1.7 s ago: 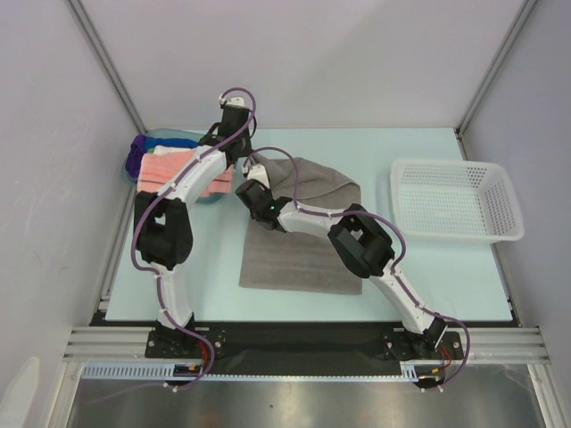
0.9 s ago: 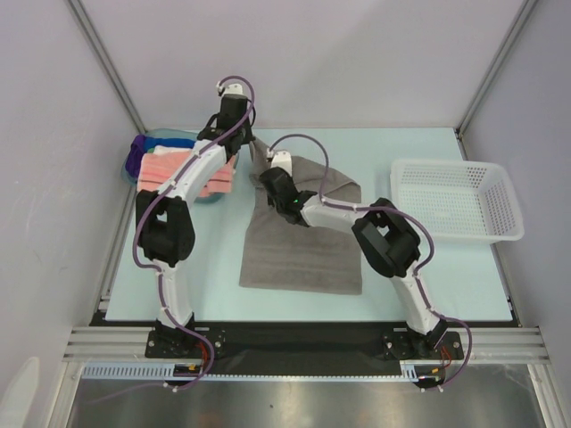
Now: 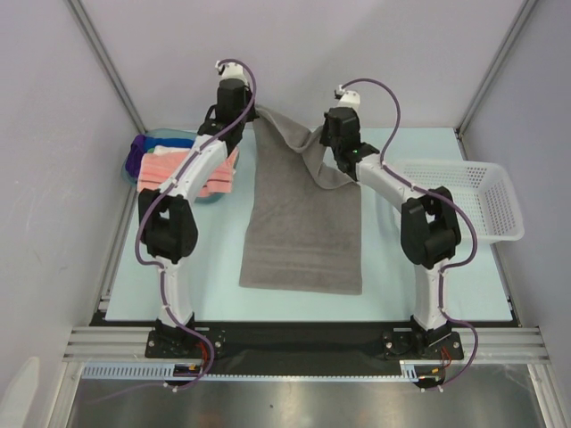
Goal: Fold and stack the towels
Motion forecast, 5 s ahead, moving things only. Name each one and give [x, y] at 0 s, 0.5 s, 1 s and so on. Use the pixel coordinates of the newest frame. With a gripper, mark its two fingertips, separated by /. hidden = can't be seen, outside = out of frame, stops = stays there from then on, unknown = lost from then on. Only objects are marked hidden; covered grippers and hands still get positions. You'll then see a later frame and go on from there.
gray towel: [302, 212] [304, 206] [304, 215] [304, 227] [303, 231] [303, 233] stops
robot's left gripper: [249, 104]/[249, 104] [251, 89]/[251, 89] [252, 119]/[252, 119] [250, 181]/[250, 181] [248, 213]/[248, 213] [245, 232]/[245, 232] [242, 235]/[242, 235] [244, 246]/[244, 246] [245, 252]/[245, 252] [242, 254]/[242, 254] [243, 259]/[243, 259]
robot's right gripper: [326, 129]/[326, 129] [348, 97]/[348, 97] [352, 136]/[352, 136] [353, 188]/[353, 188] [356, 219]/[356, 219] [358, 236]/[358, 236] [360, 243]/[360, 243] [359, 251]/[359, 251] [358, 256]/[358, 256] [362, 259]/[362, 259] [361, 263]/[361, 264]

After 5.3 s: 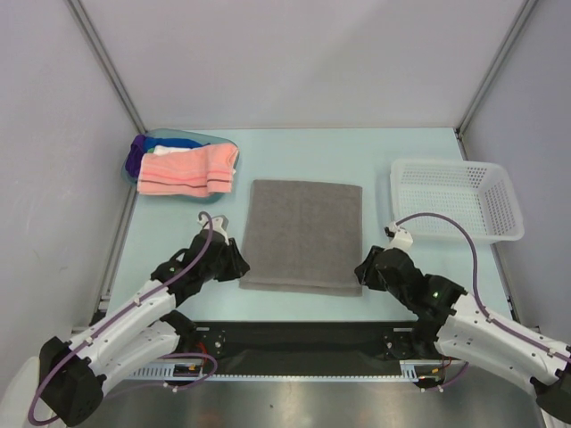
gray towel: [302, 237] [302, 237] [302, 237] [302, 237] [302, 237] [302, 237] [303, 235] [304, 227] [303, 221] [302, 229] [301, 237]
robot's left gripper: [241, 268]/[248, 267] [239, 241]/[252, 239] [250, 183]/[261, 182] [245, 189]/[255, 188] [249, 182]/[260, 182] [252, 184]/[262, 183] [260, 183]/[261, 182] [263, 173]/[263, 173] [260, 160]/[260, 160] [255, 179]/[255, 179] [248, 200]/[248, 200]
robot's right gripper: [356, 270]/[364, 271] [352, 247]/[364, 249] [348, 196]/[357, 198] [351, 194]/[360, 197] [358, 192]/[369, 195] [353, 191]/[364, 194] [356, 190]/[360, 191] [360, 185]/[360, 185] [365, 172]/[365, 172] [359, 193]/[359, 193] [358, 213]/[358, 213]

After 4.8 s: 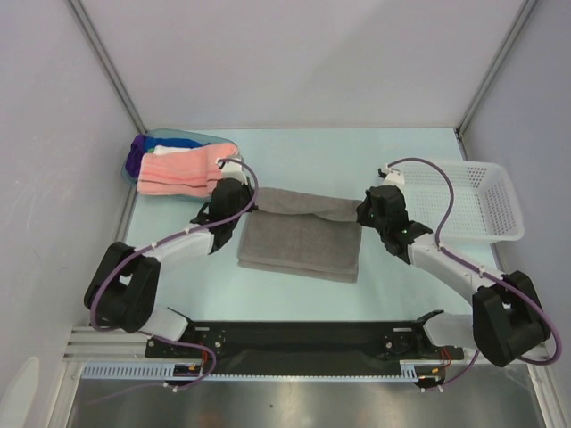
gray towel: [301, 235] [301, 242] [301, 243] [301, 245] [301, 246] [301, 246] [301, 246] [301, 246] [301, 246] [301, 245] [304, 240]
robot's left gripper: [252, 191]/[252, 191] [245, 206]/[245, 206] [245, 215]/[245, 215] [244, 224]/[244, 224] [243, 233]/[244, 233] [234, 224]/[241, 223] [257, 225]/[261, 225] [251, 238]/[258, 238] [271, 247]/[278, 249] [302, 260]/[306, 262] [301, 262]/[304, 264]
robot's right gripper: [359, 208]/[359, 208] [358, 222]/[358, 222] [359, 234]/[359, 234] [357, 243]/[357, 243] [353, 254]/[360, 255] [354, 247]/[366, 249] [339, 240]/[350, 241] [348, 254]/[363, 257] [348, 252]/[369, 259] [338, 243]/[356, 250] [343, 245]/[343, 245]

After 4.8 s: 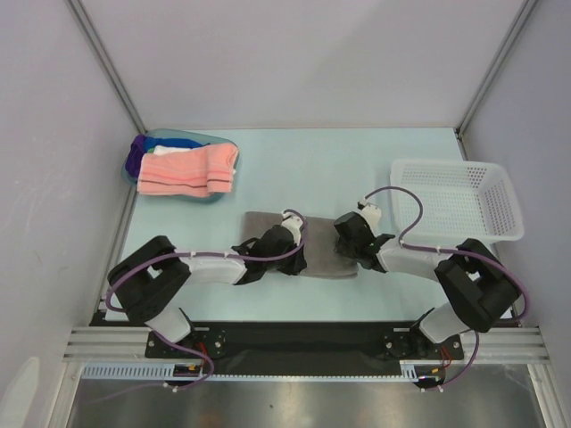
gray towel: [300, 244] [308, 236] [318, 227] [346, 210] [393, 192] [402, 192] [412, 193] [423, 194] [439, 198] [449, 201] [452, 204]
robot's left gripper: [303, 263]/[306, 265] [300, 237]/[303, 238] [272, 224]/[275, 225] [269, 238]/[271, 240] [269, 244]/[271, 245] stops
robot's right gripper: [339, 245]/[346, 247] [346, 235]/[346, 235] [358, 205]/[358, 205] [386, 180]/[386, 180] [433, 169]/[433, 169] [464, 176]/[464, 176] [465, 193]/[465, 193] [465, 196]/[465, 196] [475, 195]/[475, 195] [487, 197]/[487, 197] [484, 187]/[502, 189]

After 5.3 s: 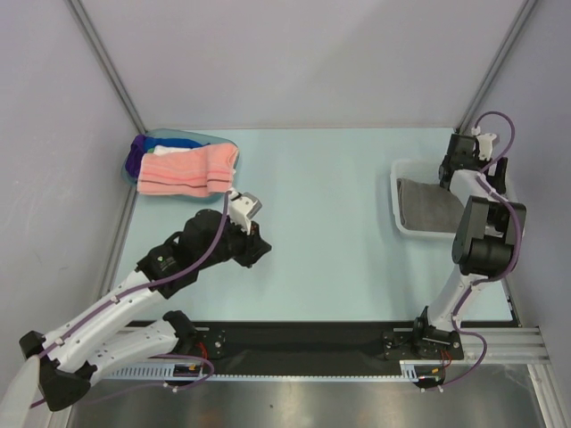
pink striped towel: [187, 171] [187, 171] [187, 171] [187, 171] [188, 171] [188, 170] [232, 174] [293, 197] [307, 223] stops
robot's left gripper: [267, 244]/[270, 246] [260, 229]/[266, 232] [217, 178]/[228, 175] [212, 161]/[223, 157] [213, 167]/[223, 163] [221, 162]/[221, 162] [255, 128]/[255, 128] [304, 175]/[308, 176] [278, 190]/[286, 190] [257, 235]/[268, 234] [253, 238]/[265, 236]
robot's right gripper: [479, 185]/[505, 190] [406, 146]/[440, 158] [324, 195]/[354, 195] [314, 207]/[344, 205] [316, 208]/[345, 206] [315, 208]/[344, 205] [315, 205]/[345, 203] [336, 196]/[367, 197] [338, 220]/[363, 221] [354, 244]/[375, 247] [356, 246]/[363, 247]

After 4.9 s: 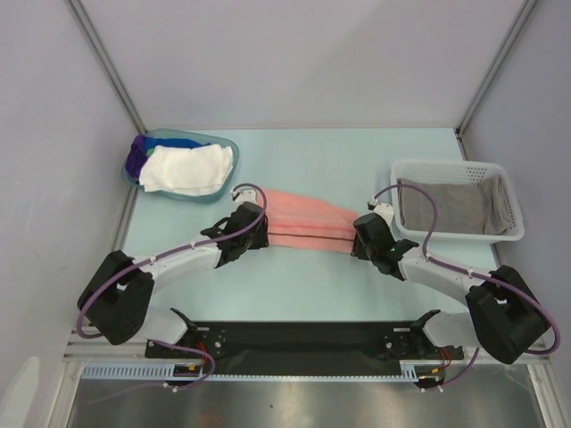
pink striped towel: [307, 222] [307, 222] [307, 222] [307, 222] [308, 221] [310, 221] [310, 222] [309, 213] [303, 214] [294, 218] [294, 217]
robot's left gripper: [253, 236]/[265, 235] [252, 238]/[265, 237] [259, 239]/[270, 237] [255, 238]/[268, 236] [255, 241]/[269, 239] [260, 238]/[273, 236] [269, 238]/[269, 238] [267, 182]/[267, 182] [274, 179]/[274, 179] [263, 206]/[263, 206] [260, 177]/[260, 177]
robot's right gripper: [355, 246]/[365, 247] [352, 245]/[368, 248] [354, 244]/[365, 246] [359, 245]/[359, 245] [366, 233]/[366, 233] [374, 218]/[374, 218] [372, 218]/[372, 218] [369, 193]/[369, 193] [367, 172]/[367, 172] [326, 237]/[327, 237] [306, 235]/[317, 236]

